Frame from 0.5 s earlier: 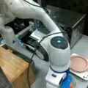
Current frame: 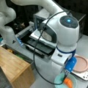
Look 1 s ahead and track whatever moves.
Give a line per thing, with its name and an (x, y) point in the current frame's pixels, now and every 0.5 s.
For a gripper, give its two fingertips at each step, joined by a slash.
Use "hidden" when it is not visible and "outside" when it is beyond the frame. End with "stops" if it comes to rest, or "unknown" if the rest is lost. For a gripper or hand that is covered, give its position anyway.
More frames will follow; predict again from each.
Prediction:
gripper: (61, 72)/(68, 62) (63, 53)/(70, 45) (53, 45)/(60, 38)

